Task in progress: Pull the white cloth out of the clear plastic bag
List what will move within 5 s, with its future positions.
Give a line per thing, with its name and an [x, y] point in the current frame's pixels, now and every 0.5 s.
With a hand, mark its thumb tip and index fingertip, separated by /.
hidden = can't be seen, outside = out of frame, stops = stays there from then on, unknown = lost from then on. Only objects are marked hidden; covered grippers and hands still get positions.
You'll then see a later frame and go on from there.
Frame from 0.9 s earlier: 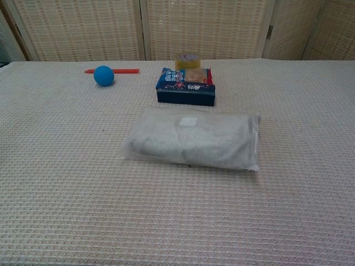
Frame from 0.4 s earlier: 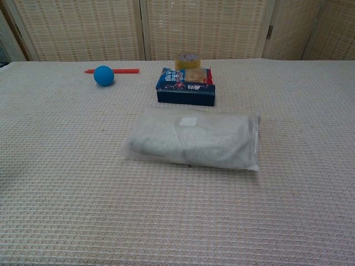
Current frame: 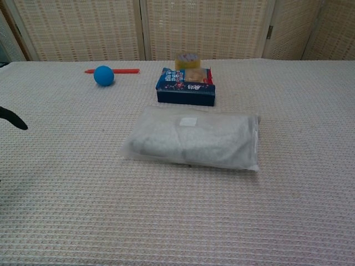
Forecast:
left robot hand: [1, 181]/[27, 129] [57, 177]/[65, 158] [87, 165]/[92, 149] [108, 159]/[110, 150] [118, 155]/[113, 145] [123, 154]/[118, 147] [127, 148]/[123, 144] [130, 146]/[126, 142] [129, 147]/[124, 144] [125, 147]/[120, 144] [124, 149]/[120, 146]
right robot hand: outside outside outside outside outside outside outside outside [352, 136]/[334, 110] [320, 131]/[307, 114] [286, 125]/[278, 116]

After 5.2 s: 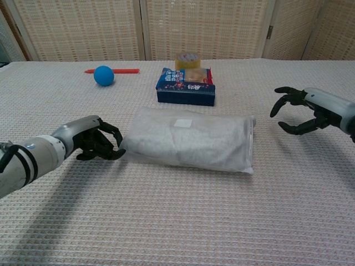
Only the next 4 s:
clear plastic bag: [189, 140] [187, 139] [186, 137] [181, 140] [168, 138] [143, 134] [129, 131] [132, 132] [133, 132]
folded white cloth: [190, 141] [188, 139] [187, 138] [196, 141] [254, 141] [297, 137] [314, 137] [315, 139] [316, 140]
left robot hand: [125, 150]/[120, 147] [125, 149]/[120, 145] [123, 147]/[119, 144] [118, 146]/[113, 142] [104, 141]/[99, 137] [78, 135]/[73, 131] [55, 133]/[53, 120] [43, 136]/[45, 102] outside
right robot hand: [278, 123]/[271, 116] [251, 127]/[247, 114] [248, 123]/[246, 111] [260, 122]/[258, 113] [317, 107]/[312, 97] outside outside outside outside

